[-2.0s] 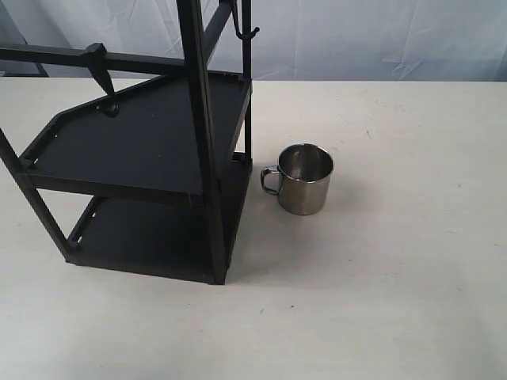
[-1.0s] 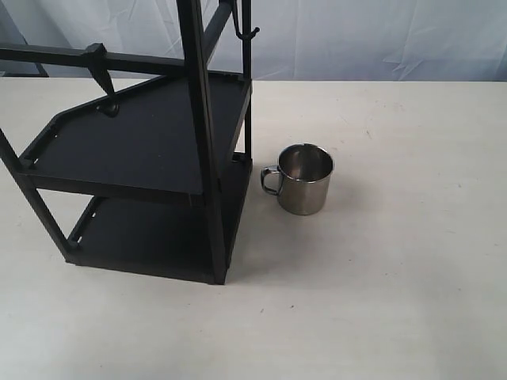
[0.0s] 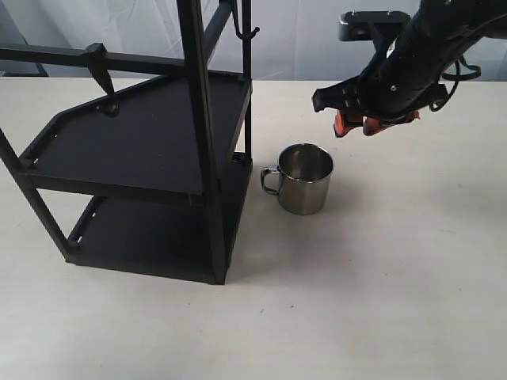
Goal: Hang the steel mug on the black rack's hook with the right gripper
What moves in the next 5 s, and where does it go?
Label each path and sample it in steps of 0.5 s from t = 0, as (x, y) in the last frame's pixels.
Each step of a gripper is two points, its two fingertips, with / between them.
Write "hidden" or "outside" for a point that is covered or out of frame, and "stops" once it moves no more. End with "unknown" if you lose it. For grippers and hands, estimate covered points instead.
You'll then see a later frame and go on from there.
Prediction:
steel mug: (302, 179) (302, 179) (333, 214) (247, 189) (162, 165) (116, 146) (110, 218) (112, 196) (111, 148) (114, 157) (96, 178)
robot's right gripper: (338, 131)/(369, 129) (319, 175)/(347, 176) (356, 209)/(359, 209) (261, 230)/(264, 232) (179, 185)/(182, 188) (150, 181)/(153, 185) (164, 226)/(168, 228) (148, 236)/(151, 241) (143, 196)/(146, 201) (146, 201)/(148, 205) (143, 215)/(146, 219)

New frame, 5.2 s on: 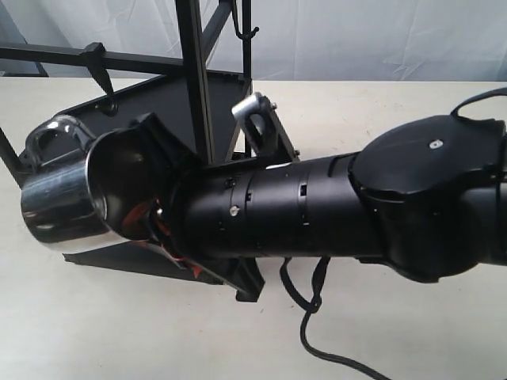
steel mug: (89, 187) (54, 147) (88, 158) (106, 161) (116, 166) (120, 169) (120, 169) (113, 161) (116, 162) stops
robot's right gripper: (127, 227)/(130, 231) (102, 193)/(105, 198) (122, 215)/(124, 220) (130, 201)/(131, 206) (134, 209)/(135, 214) (146, 209)/(146, 213) (143, 209)/(144, 214) (139, 188)/(149, 232) (153, 164)/(164, 208) (162, 166)/(174, 209) (195, 188)/(208, 228)

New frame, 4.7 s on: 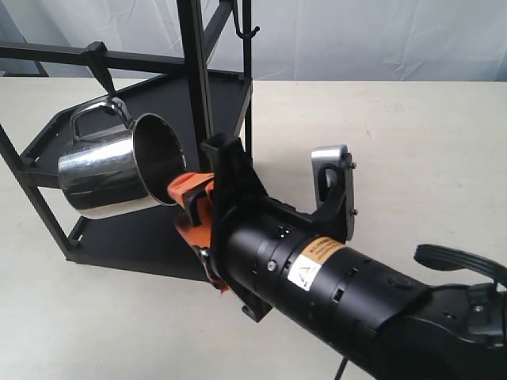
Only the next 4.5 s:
robot's right gripper: (171, 180)/(185, 222) (226, 213)/(230, 225) (334, 90)/(334, 90) (376, 102)/(376, 102) (441, 85)/(441, 85) outside outside outside outside outside

